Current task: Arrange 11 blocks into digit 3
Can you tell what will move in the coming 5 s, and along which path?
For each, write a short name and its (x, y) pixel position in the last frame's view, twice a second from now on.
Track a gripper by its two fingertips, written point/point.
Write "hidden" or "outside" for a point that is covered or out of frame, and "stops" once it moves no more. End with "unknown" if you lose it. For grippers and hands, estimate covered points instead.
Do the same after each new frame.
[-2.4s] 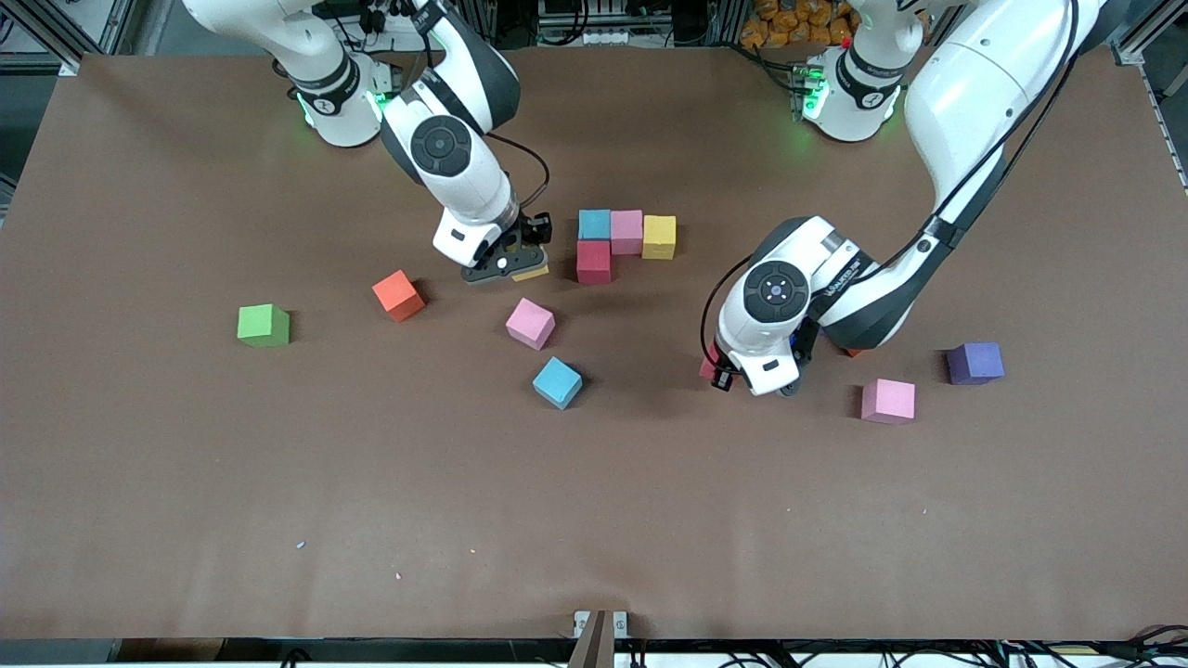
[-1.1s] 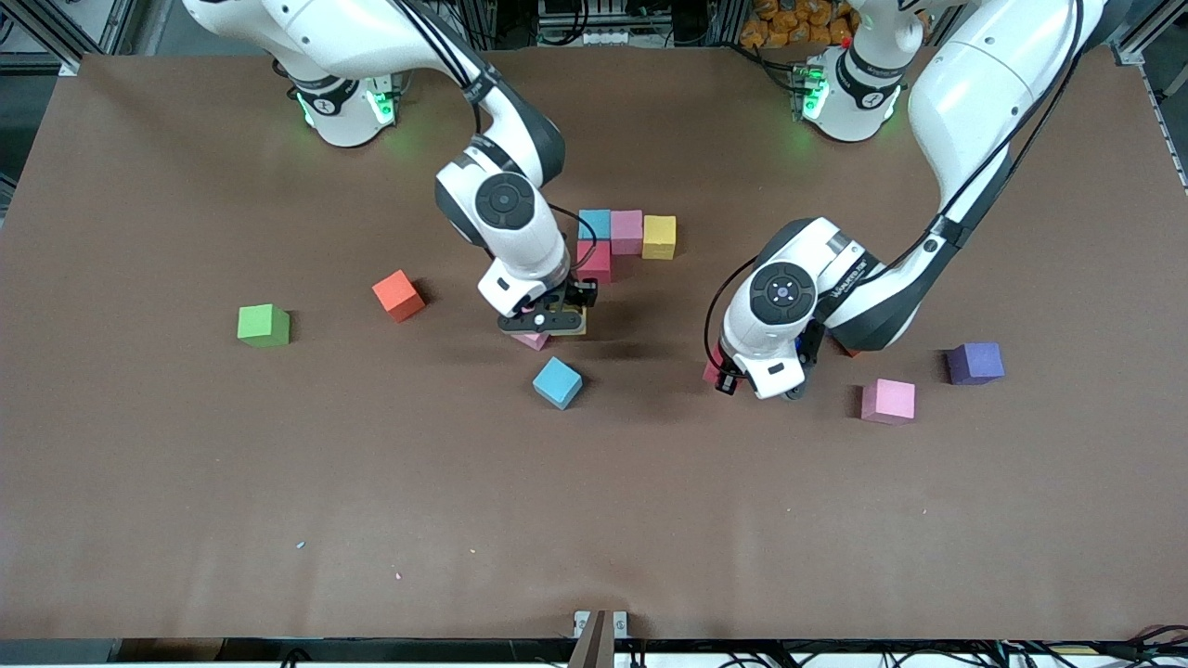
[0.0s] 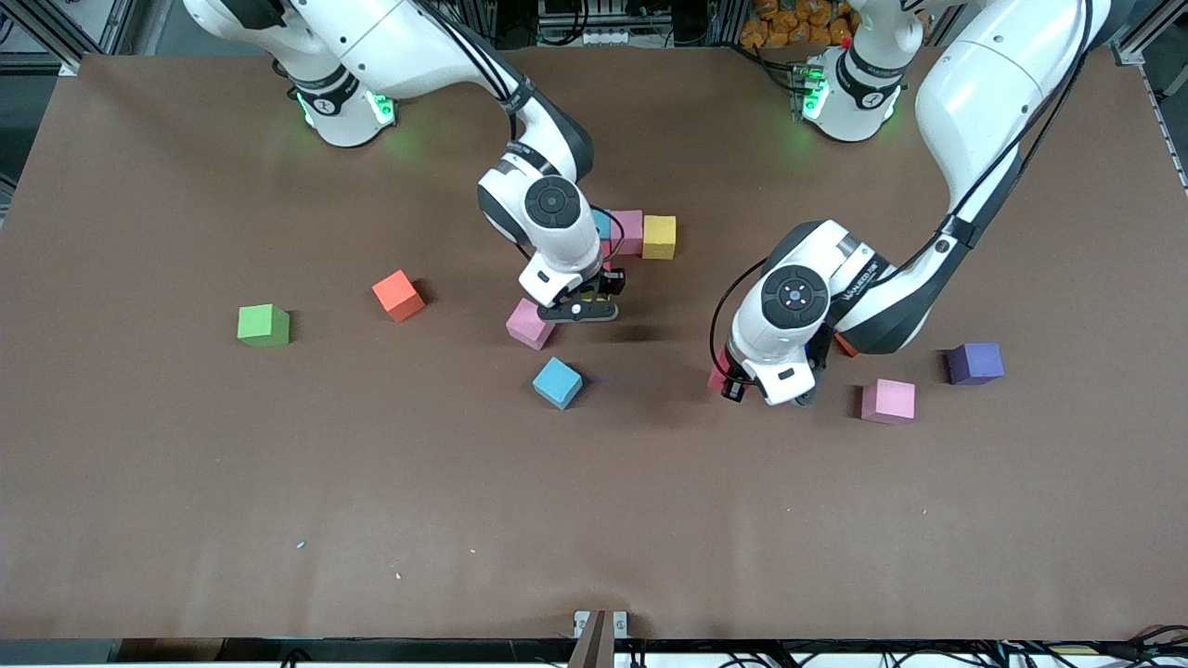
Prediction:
red block: (726, 375) (726, 375) (726, 375) (726, 376) (726, 378) (728, 382) (730, 384) (724, 381) (709, 368) (688, 345) (671, 322)
robot's left gripper: (732, 385)/(741, 358) (732, 385)/(741, 358) (731, 385)/(739, 357) (732, 389)/(741, 361) (732, 390)/(741, 362) (732, 391)/(741, 363) (734, 395)/(743, 366) (733, 394)/(741, 365) (714, 382)/(723, 354) (690, 362)/(692, 334) (682, 335)/(681, 307)
robot's right gripper: (576, 300)/(603, 298) (578, 297)/(604, 296) (579, 294)/(605, 293) (578, 293)/(604, 292) (578, 293)/(604, 292) (578, 293)/(604, 292) (578, 293)/(604, 292) (566, 292)/(612, 290) (566, 292)/(614, 290) (552, 282)/(602, 283) (520, 302)/(570, 307)

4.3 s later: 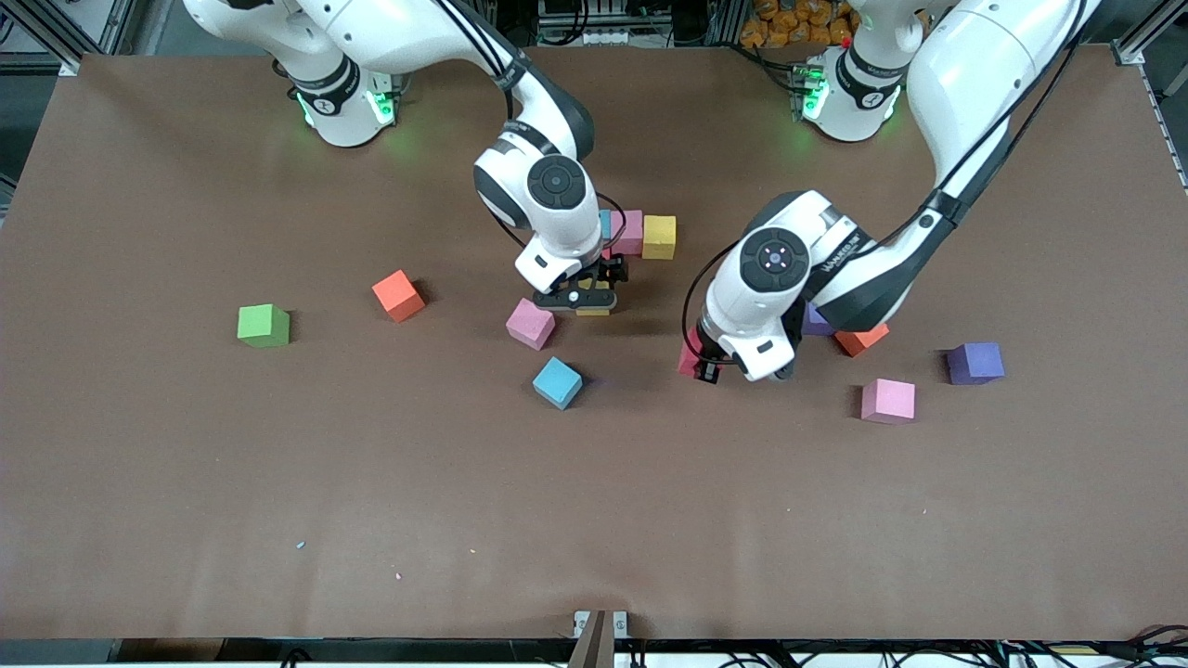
red block: (696, 354) (679, 332) (660, 309) (641, 294) (633, 289) stops
robot's left gripper: (702, 370)/(709, 341) (687, 346)/(686, 318) (666, 320)/(665, 294) (646, 306)/(646, 279) (638, 301)/(638, 276) (633, 298)/(633, 272) (637, 305)/(636, 279) stops
robot's right gripper: (560, 286)/(608, 285) (539, 290)/(589, 292) (508, 310)/(558, 315) (468, 332)/(518, 337) (449, 352)/(499, 356) (451, 345)/(500, 353) (476, 335)/(522, 349) (492, 324)/(536, 340) (502, 322)/(543, 339) (510, 324)/(537, 336) (523, 333)/(550, 340)

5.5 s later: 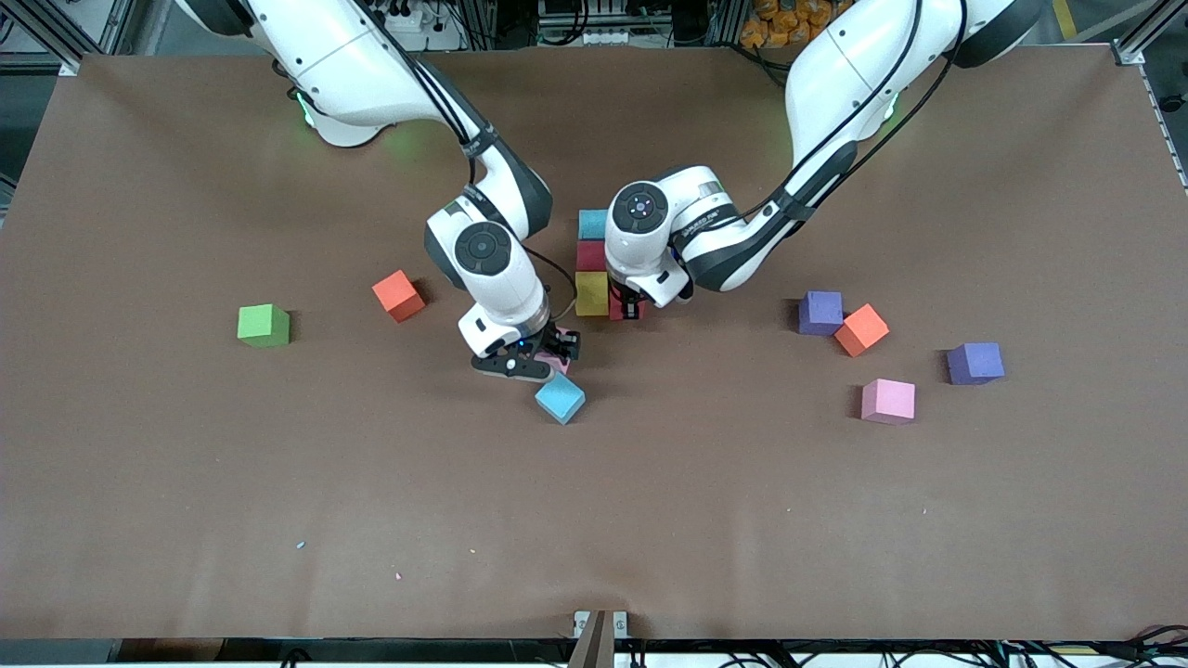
pink block: (548, 356) (546, 368) (552, 361) (564, 349) (577, 339) (586, 335) (592, 332) stops
robot's left gripper: (628, 311)/(627, 286) (629, 319)/(627, 277) (627, 315)/(626, 271) (654, 306)/(657, 257) (709, 326)/(720, 277) (739, 339)/(757, 291) (778, 344)/(801, 298) (838, 351)/(869, 308) (859, 345)/(889, 304) (835, 336)/(859, 294) (826, 332)/(845, 288)
robot's right gripper: (533, 358)/(563, 362) (528, 376)/(558, 375) (535, 360)/(565, 360) (545, 351)/(575, 350) (558, 339)/(588, 339) (562, 336)/(592, 338) (574, 334)/(604, 334) stops

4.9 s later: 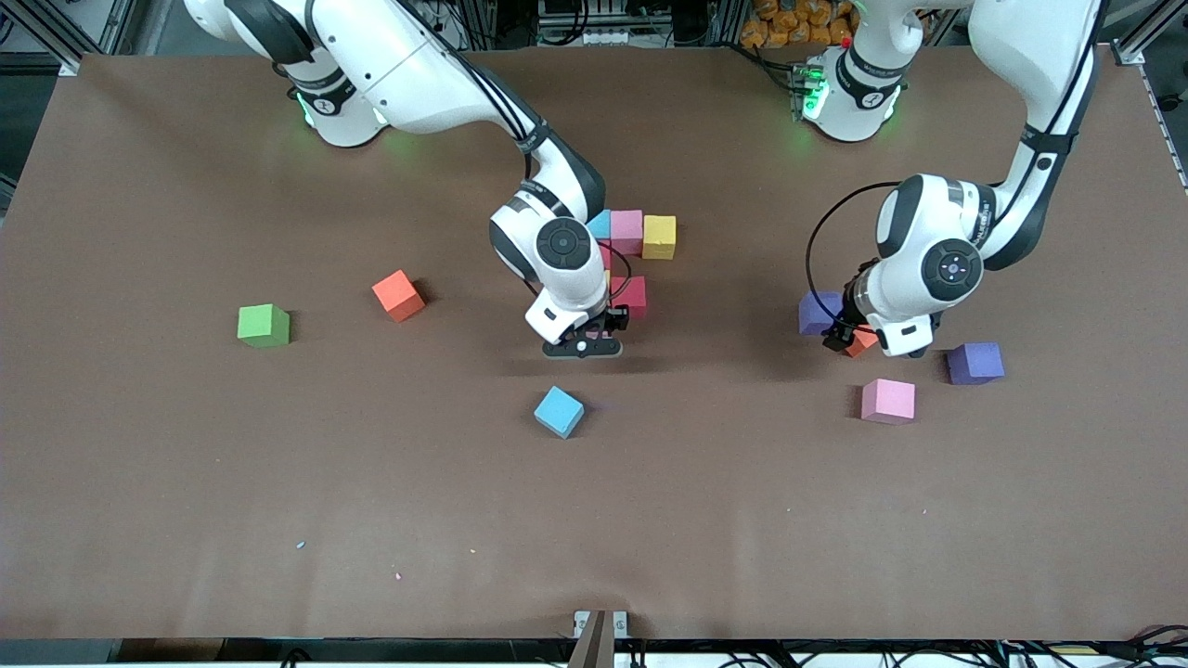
purple block: (820, 312) (820, 312) (820, 312) (820, 311) (820, 308) (814, 317) (799, 323) (776, 325) (756, 324) (738, 323) (715, 312)
robot's left gripper: (829, 335)/(849, 291) (830, 332)/(846, 287) (821, 330)/(830, 285) (818, 327)/(827, 282) (818, 327)/(826, 288) (816, 333)/(822, 305) (796, 338)/(800, 309) (779, 340)/(782, 310) (754, 339)/(755, 309) (737, 337)/(736, 306) (711, 323)/(708, 293)
robot's right gripper: (577, 334)/(606, 333) (571, 333)/(614, 331) (579, 340)/(627, 338) (577, 348)/(626, 344) (555, 352)/(606, 350) (524, 373)/(575, 376) (505, 382)/(552, 400) (511, 399)/(549, 428) (520, 399)/(554, 431) (537, 408)/(570, 440) (531, 405)/(562, 431)

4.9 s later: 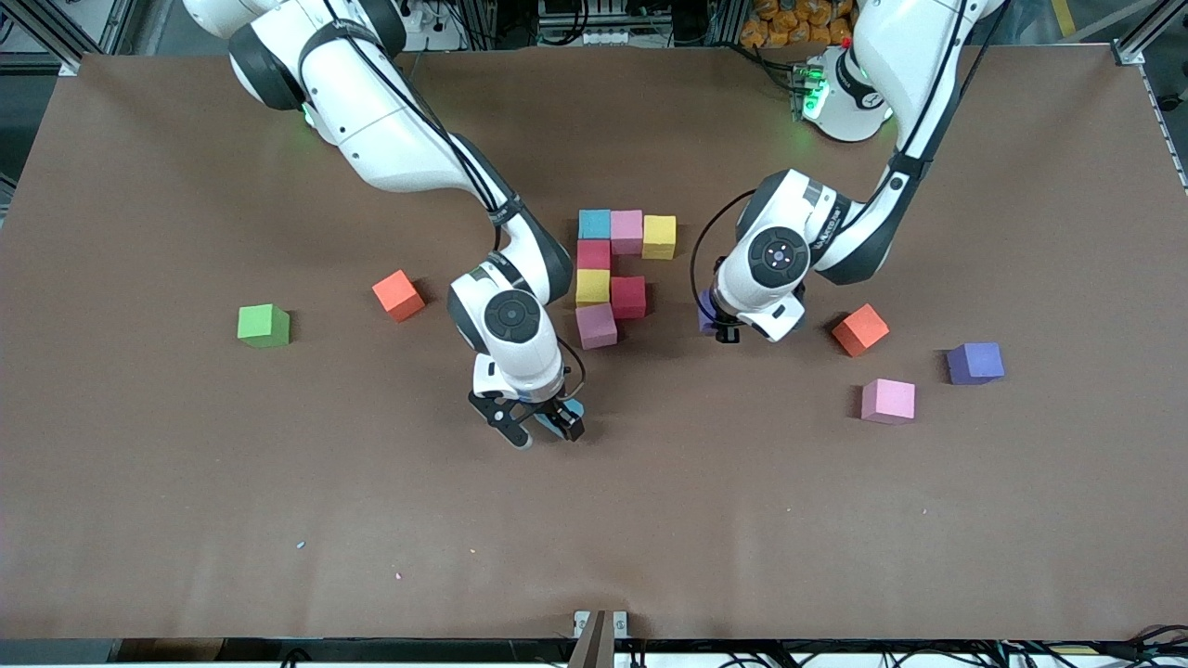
light blue block: (559, 412) (562, 405) (574, 393) (584, 385) (595, 376) (605, 367) (605, 364) (603, 361) stops
purple block: (720, 314) (701, 309) (683, 303) (675, 300) (669, 299) stops
robot's left gripper: (717, 326)/(715, 295) (699, 321)/(696, 291) (682, 315)/(677, 287) (672, 313)/(667, 285) (665, 313)/(661, 285) (665, 315)/(663, 287) (660, 315)/(658, 287) (660, 318)/(658, 287) (657, 326)/(655, 281) (667, 321)/(669, 274) (683, 334)/(687, 284)
robot's right gripper: (534, 407)/(566, 435) (541, 406)/(566, 423) (559, 395)/(587, 403) (567, 396)/(596, 399) (584, 389)/(612, 387) (590, 383)/(618, 381) (586, 378)/(615, 376) (586, 375)/(615, 373) stops

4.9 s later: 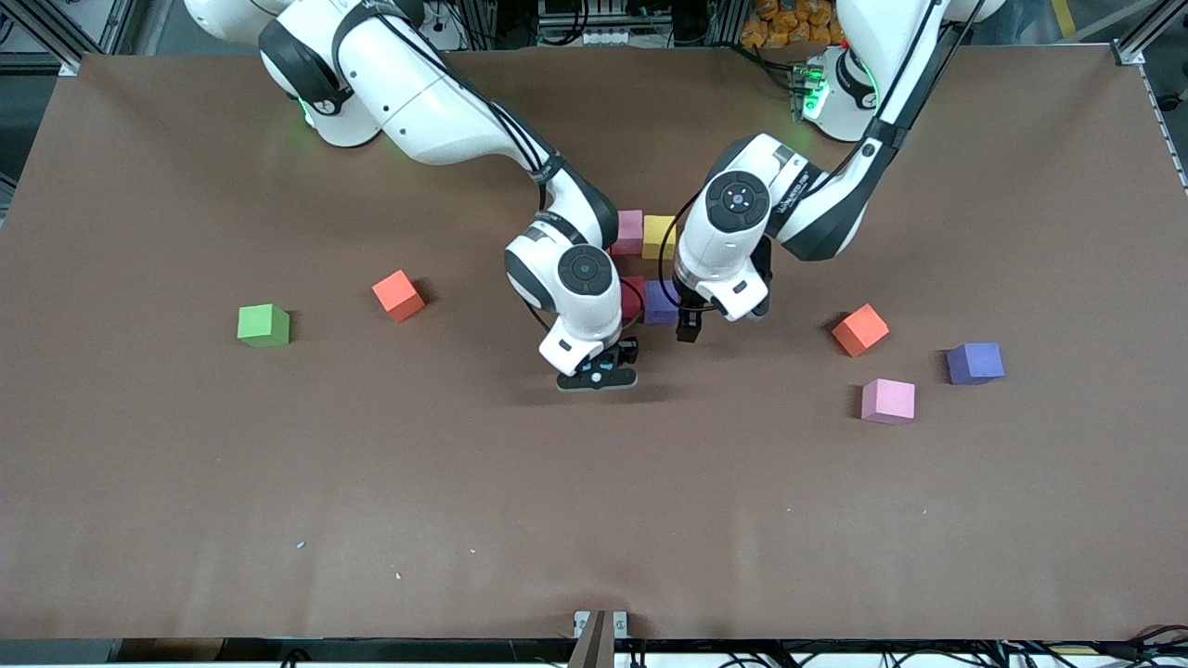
orange block: (861, 330) (861, 330) (861, 330) hidden (861, 330) (861, 330) (861, 330) (861, 330) (861, 330) (860, 332) (839, 347)
robot's left gripper: (683, 332)/(686, 283) (696, 347)/(703, 297) (750, 368)/(770, 320) (798, 363)/(835, 325) (843, 363)/(890, 336) (866, 359)/(912, 334) (869, 347)/(910, 322) (860, 344)/(900, 318) (858, 345)/(895, 319) (858, 344)/(882, 328) (847, 365)/(864, 343)
robot's right gripper: (583, 370)/(612, 368) (582, 369)/(611, 367) (573, 365)/(613, 362) (571, 364)/(618, 361) (562, 348)/(612, 346) (534, 332)/(588, 322) (468, 302)/(527, 292) (403, 289)/(464, 267) (263, 310)/(331, 286) (138, 279)/(216, 266) (102, 274)/(175, 271)

